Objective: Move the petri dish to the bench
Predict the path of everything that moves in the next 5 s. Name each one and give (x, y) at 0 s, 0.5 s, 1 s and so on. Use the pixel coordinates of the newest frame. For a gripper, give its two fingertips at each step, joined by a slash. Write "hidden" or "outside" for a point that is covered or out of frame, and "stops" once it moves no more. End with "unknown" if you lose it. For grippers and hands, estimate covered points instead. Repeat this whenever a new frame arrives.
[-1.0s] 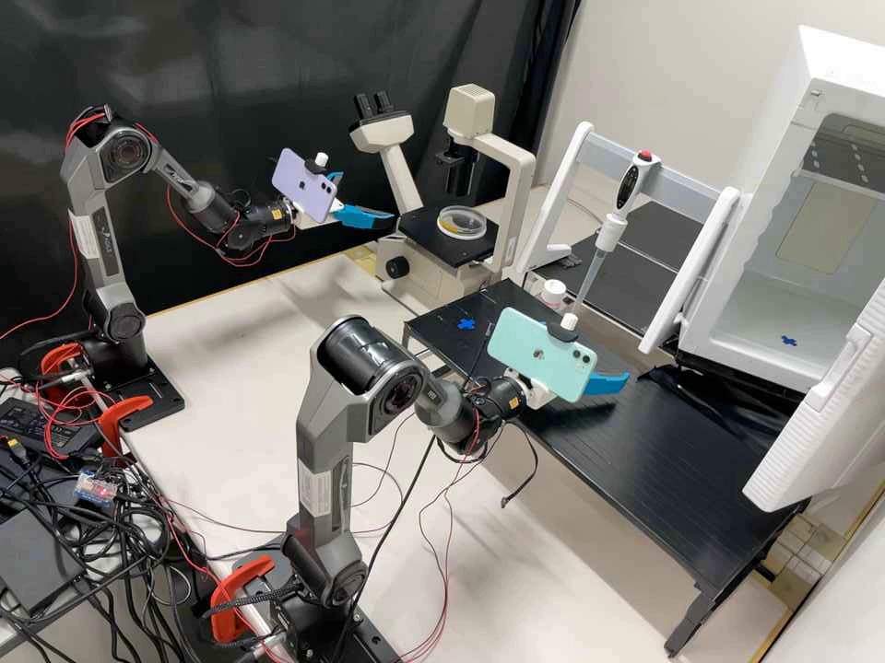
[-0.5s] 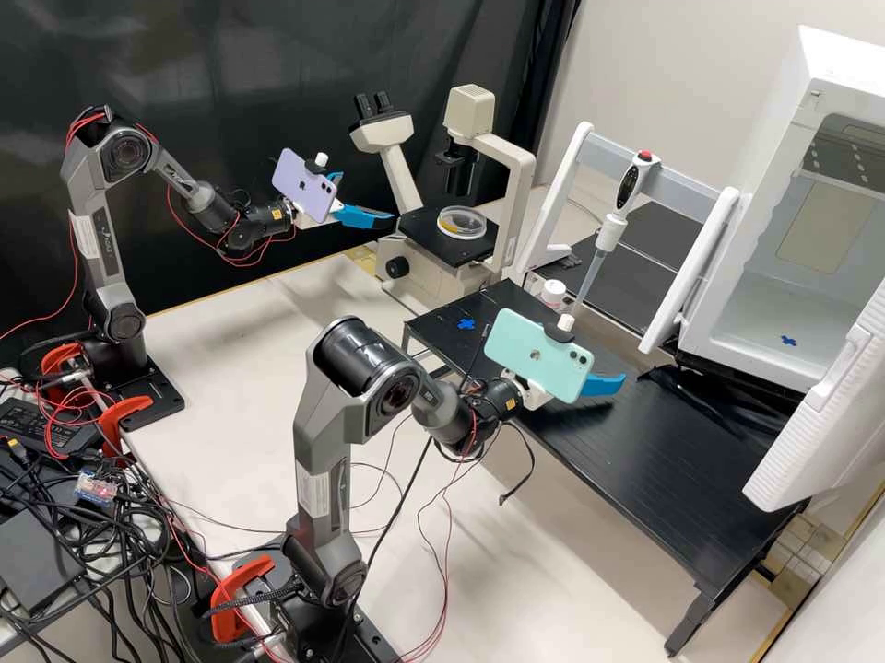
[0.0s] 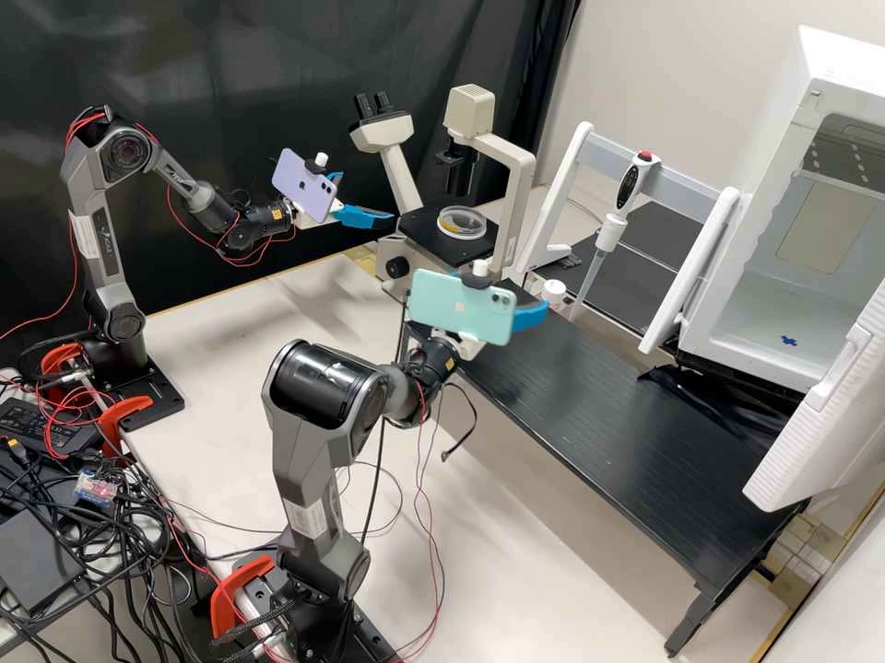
robot's right gripper: (545, 303)/(465, 275) (490, 232)/(410, 224) (479, 203)/(402, 200) (492, 212)/(419, 194) (495, 227)/(426, 205) (493, 238)/(426, 220) (475, 240)/(432, 229) (472, 244)/(429, 232) (470, 244)/(427, 232) (469, 246)/(426, 234) (470, 253)/(427, 241)

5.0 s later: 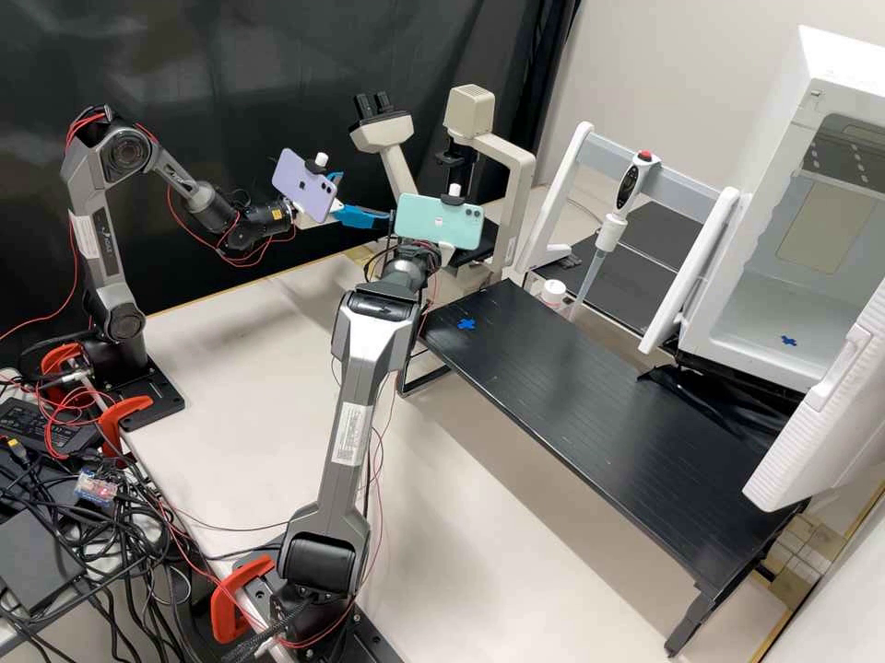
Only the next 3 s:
robot's right gripper: (470, 253)/(427, 241) (484, 259)/(440, 244) (477, 260)/(431, 245) (504, 308)/(456, 288) (510, 335)/(433, 306) (514, 337)/(436, 310) (540, 349)/(458, 302)

